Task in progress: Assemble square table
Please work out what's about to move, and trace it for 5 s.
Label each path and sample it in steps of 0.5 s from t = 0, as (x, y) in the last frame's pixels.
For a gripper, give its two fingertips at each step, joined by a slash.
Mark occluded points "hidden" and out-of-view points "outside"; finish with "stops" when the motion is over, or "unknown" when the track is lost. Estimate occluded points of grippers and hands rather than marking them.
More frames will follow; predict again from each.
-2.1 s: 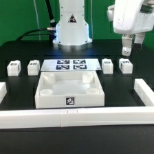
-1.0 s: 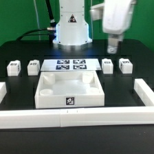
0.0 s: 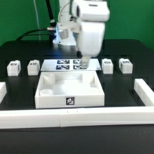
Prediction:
white square tabletop: (70, 89) (70, 89) (70, 89) (75, 90) (87, 92) (99, 93) (108, 96) (114, 96) stops
gripper: (84, 66)/(80, 58) (67, 80)/(66, 69) (66, 82)/(66, 74) (66, 78)/(66, 77) (66, 78)/(66, 77) (87, 82)/(87, 81) (96, 85)/(96, 84) (103, 85)/(102, 84) (103, 88)/(101, 81) (104, 90)/(101, 80) (104, 89)/(102, 78)

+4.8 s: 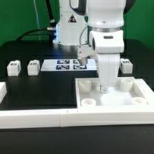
white table leg: (126, 66) (126, 66) (126, 66) (126, 66) (126, 66) (126, 66) (126, 66) (126, 66) (126, 66) (126, 65) (126, 55)
gripper: (104, 91)/(101, 80) (108, 79)/(110, 70) (120, 68)/(130, 61) (119, 67)/(135, 62) (122, 64)/(141, 61) (121, 64)/(140, 61) (120, 64)/(139, 61) (121, 65)/(139, 63) (119, 67)/(137, 65) (125, 66)/(133, 66) (124, 64)/(133, 63)

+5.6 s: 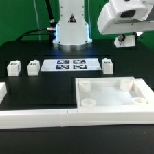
white table leg: (125, 41) (132, 44) (139, 46) (145, 53) (149, 63) (151, 71) (144, 74) (141, 77) (142, 82) (142, 85) (141, 85)
gripper: (123, 40)/(132, 39) (131, 40)/(142, 39) (136, 35)/(148, 34) (133, 40)/(145, 38) (140, 57)/(152, 55) (144, 61)/outside (133, 62)/(145, 60) (135, 69)/(147, 67) (136, 74)/(148, 72) (135, 76)/(147, 74) (130, 76)/(150, 73)

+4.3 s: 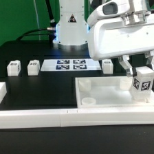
gripper: (135, 76)/(147, 74) (133, 76)/(147, 73) (127, 77)/(153, 72) (127, 77)/(153, 72) (128, 74)/outside (129, 79)/outside (126, 79)/(153, 72) (133, 76)/(146, 74) (133, 76)/(147, 76) (138, 76)/(148, 79) (138, 76)/(153, 81)

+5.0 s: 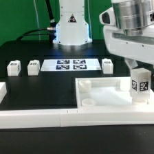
gripper: (138, 76)/(153, 81) (130, 78)/outside (125, 81)/outside (133, 80)/(147, 79) (135, 79)/(147, 81) (140, 78)/(148, 82) (130, 77)/outside (126, 80)/outside (134, 81)/(153, 79) (134, 81)/(148, 81) (137, 79)/(145, 83)

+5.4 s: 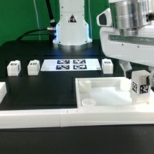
gripper: (133, 79)/(148, 84) (127, 80)/outside (128, 83)/outside (135, 82)/(150, 81) (134, 81)/(148, 82) (134, 80)/(144, 84) (137, 79)/(147, 85) (128, 81)/outside (130, 84)/outside (133, 86)/(152, 84) (135, 85)/(149, 85)

